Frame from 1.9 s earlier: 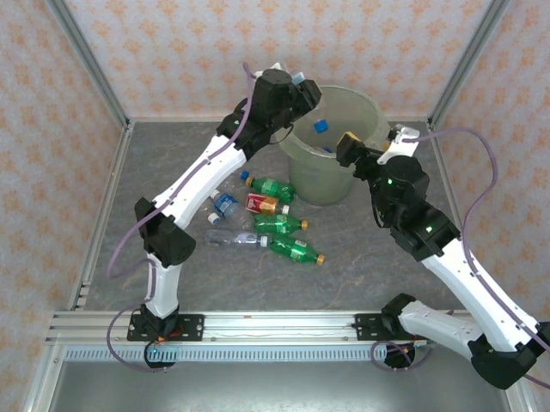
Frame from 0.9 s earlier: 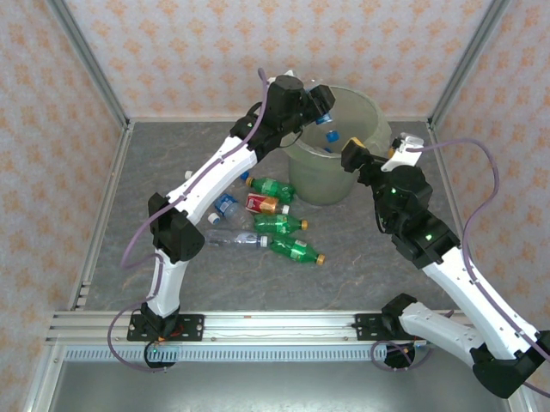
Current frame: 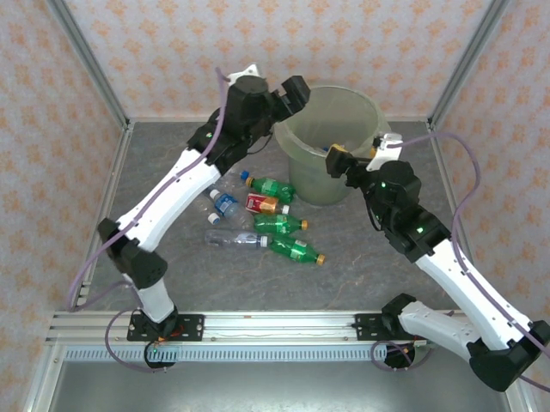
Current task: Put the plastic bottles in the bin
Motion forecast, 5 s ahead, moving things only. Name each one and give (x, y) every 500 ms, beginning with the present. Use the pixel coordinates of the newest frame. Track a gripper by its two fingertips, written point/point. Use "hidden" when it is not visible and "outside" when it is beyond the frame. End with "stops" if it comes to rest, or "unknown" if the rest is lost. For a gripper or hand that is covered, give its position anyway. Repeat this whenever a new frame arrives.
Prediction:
green bottle with yellow cap: (295, 249) (295, 249) (295, 249) (295, 250) (295, 254) (293, 258) (289, 235) (290, 172) (319, 124) (338, 124) (337, 140)
robot's left gripper: (272, 102)/(300, 84) (221, 144)/(247, 125) (197, 166)/(222, 148) (202, 187)/(229, 171) (193, 192)/(216, 175) (186, 190)/(209, 171) (188, 180)/(213, 162) (186, 164)/(212, 146) (190, 158)/(217, 142) (193, 157)/(221, 143) (194, 157)/(223, 145)
robot's right gripper: (336, 147)/(370, 150) (295, 183)/(325, 175) (274, 229)/(298, 214) (275, 251)/(295, 233) (279, 258)/(297, 242) (284, 259)/(297, 247) (281, 239)/(296, 229) (270, 170)/(289, 163) (306, 106)/(327, 105) (344, 99)/(364, 101) (338, 99)/(372, 105)

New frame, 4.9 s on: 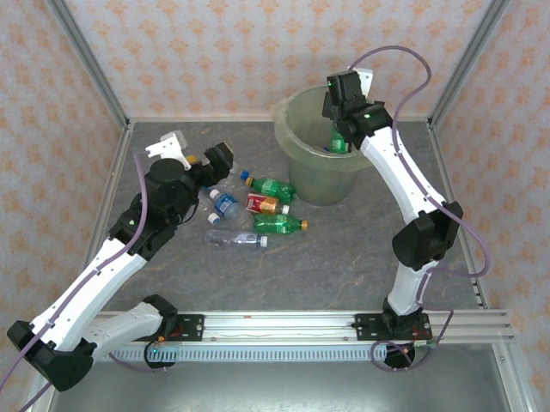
green bottle with yellow cap: (339, 138) (330, 145) (327, 146) (327, 145) (327, 145) (327, 144) (327, 144) (327, 144) (327, 144) (327, 144) hidden
slim clear bottle with white cap: (235, 239) (235, 239) (235, 239) (235, 239) (235, 239) (234, 240) (232, 241) (230, 242) (233, 192) (262, 132) (291, 124)
robot's left gripper: (193, 156)/(222, 144) (197, 161)/(227, 150) (201, 189)/(227, 174) (203, 227)/(218, 207) (205, 242)/(216, 222) (215, 248)/(226, 229) (217, 249)/(228, 231) (217, 241)/(223, 230) (216, 194)/(223, 182) (244, 119)/(254, 107) (272, 88)/(285, 79)
robot's right gripper: (338, 102)/(371, 107) (328, 98)/(364, 106) (313, 113)/(350, 116) (319, 136)/(355, 135) (323, 154)/(357, 152) (319, 159)/(352, 156) (318, 163)/(351, 161) (321, 162)/(354, 161) (330, 161)/(364, 161) (341, 154)/(376, 157) (348, 153)/(383, 156)

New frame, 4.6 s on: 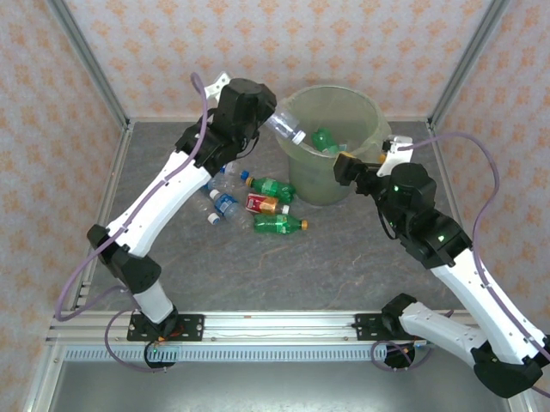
slim clear bottle with white cap: (272, 117) (298, 126) (323, 136) (335, 142) (338, 146) (342, 150) hidden hidden hidden hidden hidden
robot's left gripper: (252, 105)/(263, 93) (285, 85)/(299, 78) (315, 100)/(331, 100) (317, 105)/(343, 108) (312, 106)/(345, 108) (268, 114)/(304, 107) (199, 159)/(225, 140) (173, 190)/(190, 169) (180, 208)/(195, 191) (185, 212)/(201, 196) (188, 210)/(200, 197)
robot's right gripper: (344, 154)/(379, 157) (349, 152)/(385, 156) (350, 152)/(386, 156) (350, 152)/(386, 156) (350, 152)/(386, 156) (345, 154)/(380, 157) (319, 163)/(352, 162) (294, 172)/(324, 166) stops

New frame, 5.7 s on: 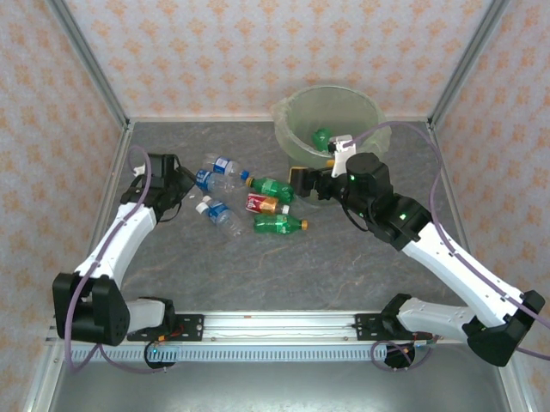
unlabelled clear bottle with white cap: (186, 187) (211, 149) (275, 106) (304, 105) (309, 128) (309, 135) stops
robot's left gripper: (177, 191)/(187, 178) (201, 151)/(213, 139) (263, 99)/(279, 91) (296, 95)/(313, 89) (290, 101)/(316, 94) (283, 99)/(316, 89) (241, 113)/(275, 100) (175, 154)/(204, 134) (148, 185)/(178, 164) (138, 198)/(166, 175) (138, 202)/(167, 180)
robot's right gripper: (295, 169)/(327, 163) (307, 163)/(341, 159) (324, 158)/(359, 158) (328, 159)/(363, 160) (330, 160)/(364, 161) (328, 162)/(362, 163) (308, 172)/(340, 169) (266, 185)/(298, 179) (222, 187)/(253, 180) (209, 201)/(231, 196) (211, 213)/(233, 205)

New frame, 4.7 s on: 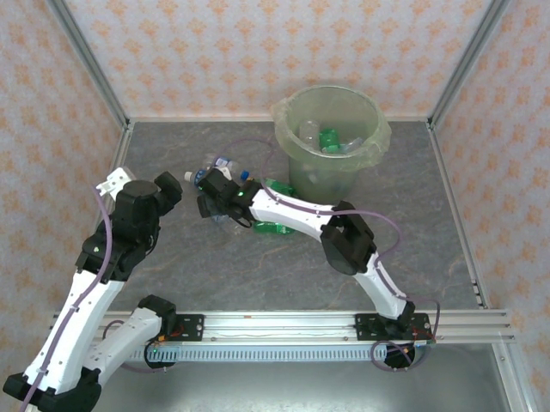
water bottle with blue label: (224, 215) (224, 215) (222, 217) (220, 214) (219, 205) (230, 167) (264, 119) (320, 101) (326, 104) (317, 108) (318, 111)
robot's left gripper: (136, 201)/(165, 179) (140, 201)/(168, 179) (142, 201)/(171, 180) (144, 201)/(174, 180) (139, 198)/(169, 177) (141, 181)/(171, 162) (154, 173)/(184, 159) (158, 170)/(188, 157) (159, 168)/(189, 155) (160, 168)/(190, 155) (170, 170)/(199, 157)
robot's right gripper: (206, 205)/(229, 199) (213, 217)/(233, 209) (213, 221)/(232, 213) (214, 226)/(230, 218) (213, 222)/(228, 215) (207, 177)/(225, 173) (251, 127)/(270, 128) (320, 99)/(333, 111) (325, 92)/(337, 111) (318, 83)/(336, 110) (311, 86)/(335, 109)

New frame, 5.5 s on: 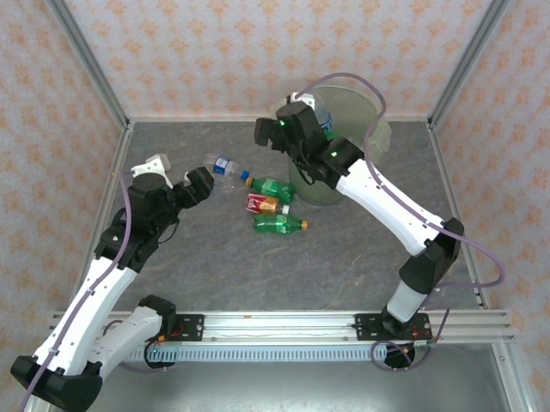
green bottle with yellow cap: (279, 224) (279, 224) (279, 224) (279, 227) (275, 223) (268, 214) (261, 204) (298, 160) (335, 116) (345, 108) (338, 125)
robot's left gripper: (178, 185)/(205, 171) (165, 194)/(193, 180) (160, 207)/(188, 191) (160, 207)/(187, 191) (159, 207)/(187, 191) (159, 207)/(186, 191) (160, 207)/(187, 191) (166, 203)/(192, 189) (186, 193)/(210, 183) stops
robot's right gripper: (264, 125)/(300, 129) (240, 176)/(272, 164) (253, 220)/(273, 202) (259, 232)/(276, 213) (265, 241)/(279, 223) (263, 238)/(274, 226) (247, 200)/(262, 190) (267, 129)/(286, 126) (327, 88)/(346, 92) (357, 90)/(374, 98) (356, 90)/(383, 102)

